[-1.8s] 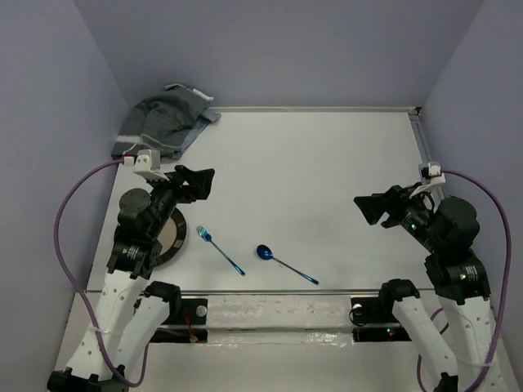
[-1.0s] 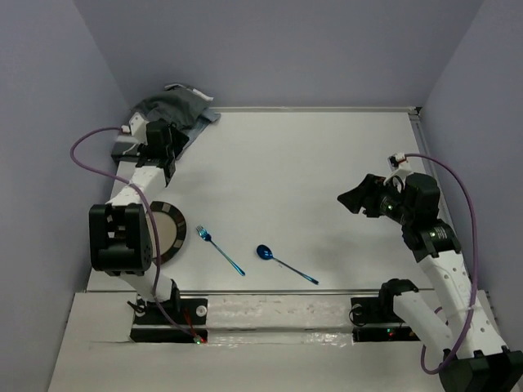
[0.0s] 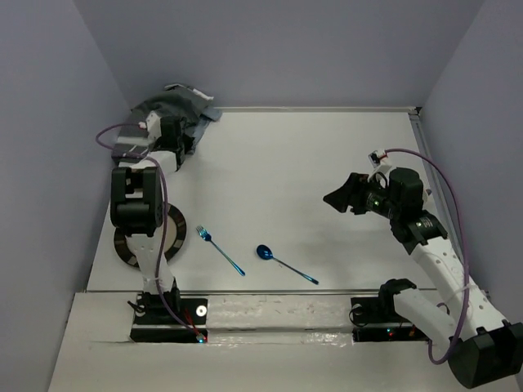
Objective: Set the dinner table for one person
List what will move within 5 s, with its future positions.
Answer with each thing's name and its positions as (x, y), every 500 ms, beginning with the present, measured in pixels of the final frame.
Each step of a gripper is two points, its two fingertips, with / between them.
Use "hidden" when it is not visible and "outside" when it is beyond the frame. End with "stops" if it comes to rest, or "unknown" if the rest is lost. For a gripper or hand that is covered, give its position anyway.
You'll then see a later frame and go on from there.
grey striped cloth placemat: (167, 125) (237, 154) (261, 164) (261, 164) (261, 164) (260, 164) (250, 164) (247, 170) (244, 170) (245, 174) (256, 173)
robot's left gripper: (189, 140)/(189, 140) (294, 158)/(305, 155) (293, 155)/(304, 156) (318, 182)/(327, 191) (320, 180)/(327, 192) (323, 177)/(323, 177) (271, 119)/(271, 119) (220, 160)/(220, 160) (219, 163)/(219, 163) (220, 161)/(220, 161) (192, 128)/(192, 128)
robot's right gripper: (323, 198)/(335, 197) (327, 192)/(343, 192) (335, 187)/(348, 190) (367, 183)/(380, 186) (359, 189)/(373, 192) (358, 191)/(372, 193) (330, 199)/(345, 201) (291, 206)/(304, 207) (273, 195)/(283, 197) (275, 196)/(275, 196) (318, 137)/(318, 137)

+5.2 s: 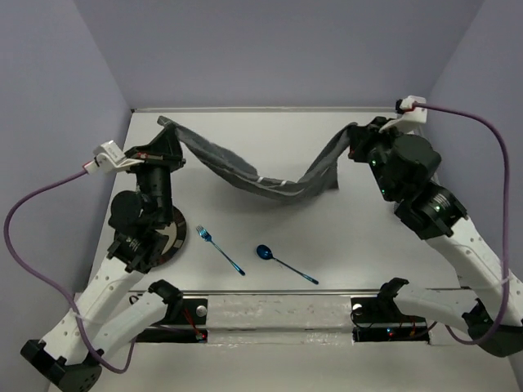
grey striped cloth placemat: (263, 171) (268, 178) (279, 97) (275, 141) (270, 171) (272, 174) (273, 177) stops
robot's left gripper: (171, 123)/(171, 123) (190, 112)/(190, 112) (184, 59)/(184, 59) (195, 171)/(195, 171) (200, 200)/(200, 200) (196, 193)/(198, 191) (196, 197)/(201, 193) (202, 196)/(206, 193) (196, 177)/(201, 174) (197, 176)/(203, 174) (202, 188)/(207, 186)
robot's right gripper: (351, 125)/(351, 125) (370, 109)/(370, 109) (385, 42)/(385, 42) (351, 171)/(351, 171) (345, 209)/(345, 209) (353, 209)/(353, 209) (355, 211)/(356, 211) (350, 194)/(364, 200) (341, 178)/(352, 181) (346, 176)/(346, 176) (343, 136)/(347, 137)

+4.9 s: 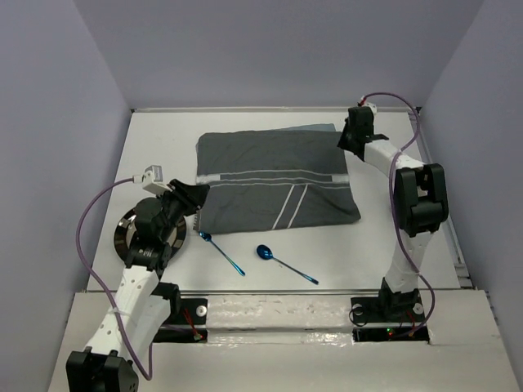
robot's left gripper: (202, 187)/(207, 185) (197, 172)/(203, 171) (197, 174)/(203, 173) (196, 174)/(203, 173) (196, 174)/(202, 173) (195, 174)/(202, 173) (194, 174)/(201, 172) (193, 174)/(200, 173) (184, 171)/(191, 170) (158, 172)/(167, 169) (138, 179)/(148, 175)
robot's right gripper: (344, 143)/(348, 144) (342, 129)/(348, 131) (338, 132)/(343, 134) (339, 133)/(339, 133) (341, 130)/(341, 130) (343, 115)/(343, 115) (347, 116)/(347, 116) (348, 125)/(357, 129) (286, 142)/(286, 142) (222, 215)/(226, 214) (185, 239)/(193, 238)

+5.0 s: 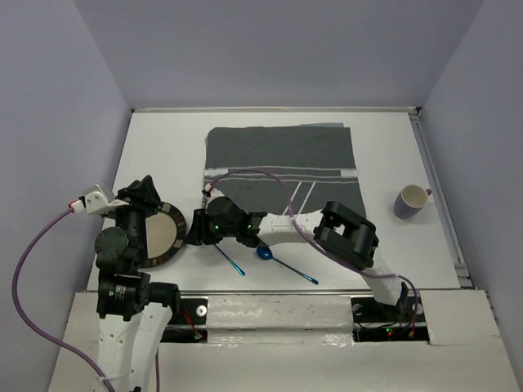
dark-rimmed beige plate: (150, 234) (149, 234) (145, 234) (141, 237) (154, 224) (200, 169) (285, 150) (280, 161) (277, 171) (277, 176) (277, 176)
robot's left gripper: (138, 179)/(148, 175) (136, 180)/(146, 176) (140, 180)/(150, 176) (141, 180)/(151, 176) (129, 183)/(140, 178) (125, 185)/(137, 179) (137, 183)/(153, 178) (141, 183)/(160, 177) (143, 182)/(161, 177) (144, 182)/(162, 177) (152, 181)/(170, 179)
robot's right gripper: (185, 240)/(193, 238) (176, 242)/(186, 242) (171, 238)/(175, 239) (172, 234)/(172, 234) (183, 225)/(183, 225) (230, 176)/(230, 176) (305, 162)/(305, 162) (298, 174)/(298, 174) (297, 183)/(297, 183) (300, 175)/(314, 187) (373, 161)/(396, 173)

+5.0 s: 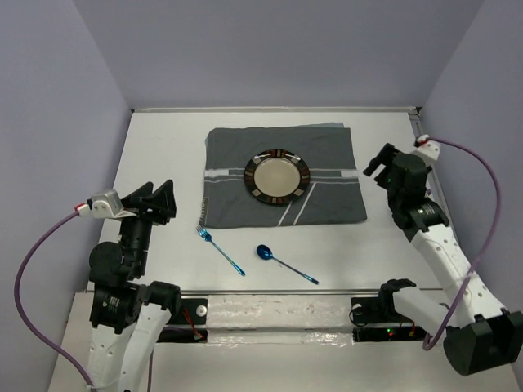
purple mug: (411, 201) (411, 201) (410, 202) (382, 158) (359, 135) (345, 134) (340, 133) stops
blue metal spoon: (284, 264) (284, 264) (284, 264) (284, 264) (284, 264) (284, 264) (284, 264) (284, 264) (284, 264) (284, 261) (283, 245)
robot's left gripper: (152, 181)/(170, 179) (156, 183)/(174, 183) (156, 184)/(174, 184) (157, 183)/(176, 184) (159, 182)/(180, 182) (161, 181)/(181, 182) (159, 180)/(180, 180) (156, 178)/(177, 176) stops
robot's right gripper: (373, 161)/(396, 173) (405, 181)/(424, 194) (396, 187)/(404, 193) (385, 161)/(385, 161) (345, 116)/(345, 116) (335, 127)/(335, 127) (326, 121)/(343, 120) (266, 179)/(279, 173) (271, 254)/(276, 250) (278, 268)/(283, 264) (283, 245)/(283, 245)

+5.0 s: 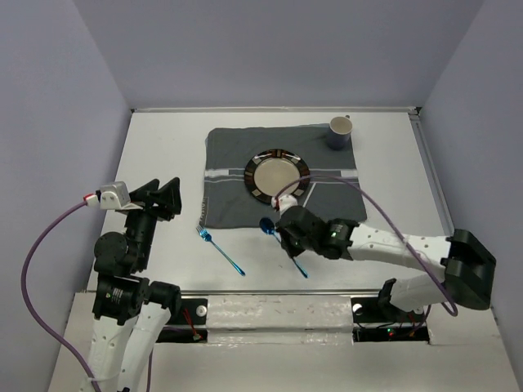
blue metal spoon: (283, 245) (325, 170) (326, 171) (323, 172) stops
blue metal fork: (219, 249) (219, 249) (219, 249) (219, 249) (219, 249) (218, 250) (208, 255) (221, 194) (230, 167) (231, 174) (233, 173)
robot's right gripper: (283, 245)/(283, 245) (326, 169)/(326, 169) (327, 169)/(327, 169) (322, 172)/(327, 172) (285, 175)/(292, 173) (219, 256)/(227, 248) (210, 256)/(210, 256) (217, 187)/(217, 187) (232, 178)/(232, 178) stops

